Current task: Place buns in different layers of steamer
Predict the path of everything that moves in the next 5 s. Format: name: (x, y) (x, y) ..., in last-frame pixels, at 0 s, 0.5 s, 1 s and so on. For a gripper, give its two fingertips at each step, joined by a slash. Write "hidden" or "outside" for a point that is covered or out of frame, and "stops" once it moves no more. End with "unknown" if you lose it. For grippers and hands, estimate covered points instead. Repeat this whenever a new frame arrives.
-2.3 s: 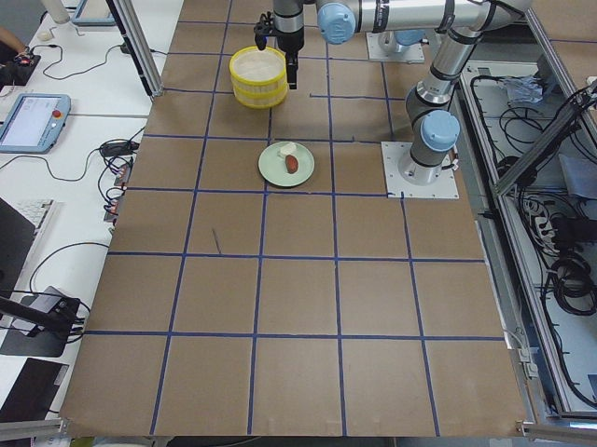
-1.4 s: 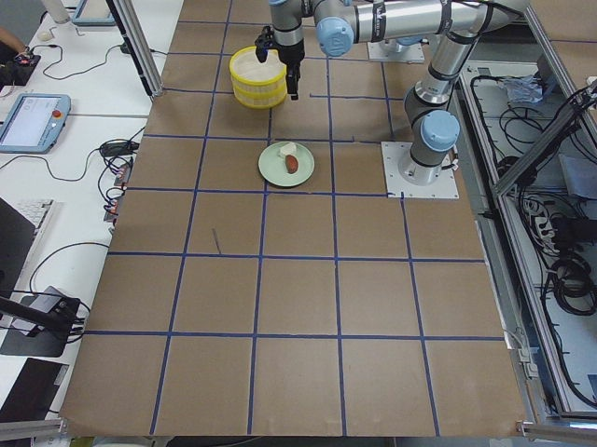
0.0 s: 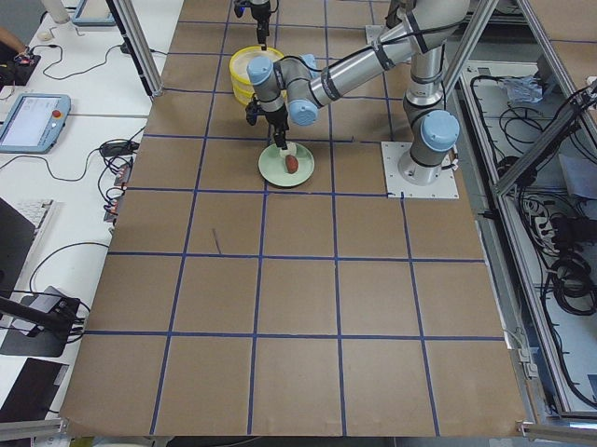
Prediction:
white bun: (287, 149) (287, 149) (287, 149) (285, 142) (277, 116) (270, 99) (264, 89) (258, 78) hidden hidden hidden
yellow steamer layer: (257, 70) (257, 70) (255, 60) (254, 47) (254, 32) (256, 28) (257, 29) (259, 30) (259, 40) (257, 55) (257, 67)
robot's left gripper: (287, 151)/(288, 133) (288, 152)/(289, 139) (291, 151)/(291, 149) (286, 143)/(286, 143) (277, 112)/(277, 111) (275, 82)/(275, 82) (272, 71)/(272, 70) (270, 77)/(269, 65) (266, 103)/(270, 87) (289, 143)/(293, 126) (296, 162)/(300, 144)
robot's right gripper: (265, 54)/(268, 41) (266, 60)/(268, 53) (263, 57)/(264, 56) (257, 30)/(258, 29) (258, 14)/(258, 13) (262, 17)/(262, 16) (263, 18)/(263, 17) (263, 17)/(263, 16) (262, 23)/(262, 22) (265, 43)/(266, 42) (268, 57)/(269, 55)

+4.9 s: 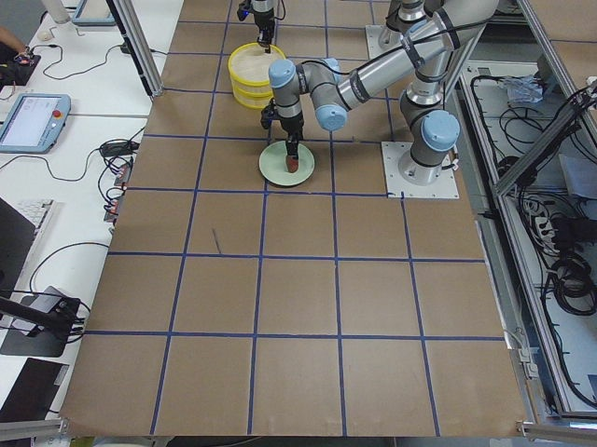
reddish-brown bun: (292, 164) (292, 164) (292, 164) (287, 156) (275, 125) (265, 90) (260, 57) (258, 56) (256, 65) (261, 67) (268, 67)
robot's left gripper: (296, 160)/(301, 142) (290, 170)/(294, 152) (289, 169)/(292, 158) (278, 154)/(279, 151) (269, 130)/(270, 127) (264, 91)/(264, 89) (260, 59)/(259, 56) (257, 57)/(255, 50) (256, 63)/(252, 42) (254, 65)/(252, 44) (247, 81)/(252, 62)
robot's right gripper: (269, 56)/(269, 55) (268, 56)/(268, 55) (267, 54)/(268, 52) (269, 55)/(270, 53) (262, 47)/(268, 35) outside outside outside stops

